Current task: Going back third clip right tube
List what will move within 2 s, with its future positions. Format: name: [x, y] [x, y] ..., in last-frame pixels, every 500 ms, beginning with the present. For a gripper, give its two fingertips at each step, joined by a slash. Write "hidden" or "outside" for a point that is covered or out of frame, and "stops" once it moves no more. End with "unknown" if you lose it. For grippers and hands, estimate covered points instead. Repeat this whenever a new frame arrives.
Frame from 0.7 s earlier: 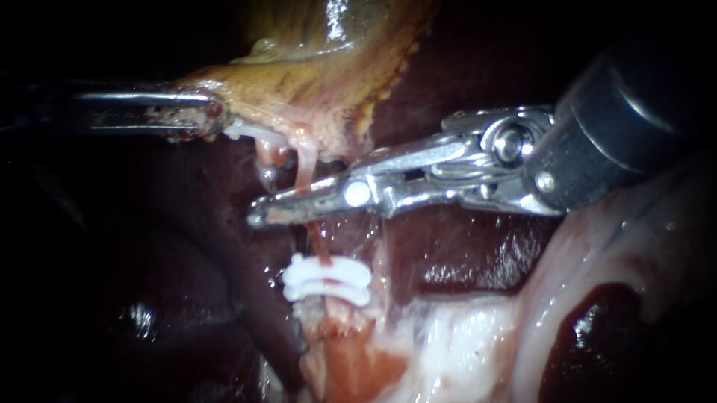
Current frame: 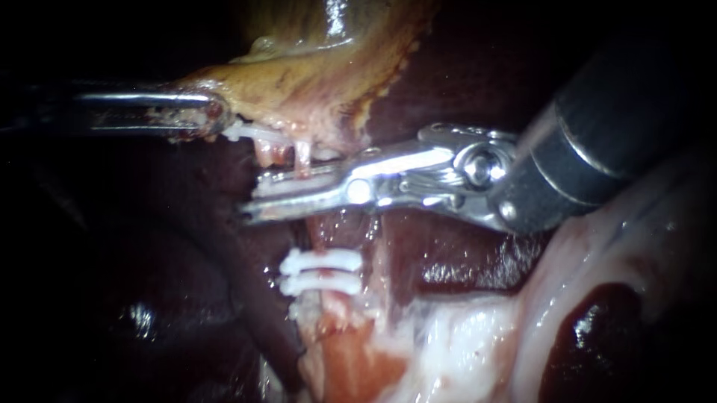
white surgical clip: [297, 185] [313, 181] [313, 185] [328, 187] [345, 189]
yellow gallbladder with clipped tubes: [318, 78] [320, 78] [319, 81] [332, 86] [343, 89]
left gripper: [226, 107]/[222, 128] [229, 110]/[223, 130] [226, 112]/[222, 132] [252, 124]/[248, 145] [283, 134]/[278, 154]
right gripper: [258, 182]/[241, 213] [291, 160]/[289, 210] [410, 189]/[409, 264] [442, 183]/[444, 261] [449, 183]/[452, 261]

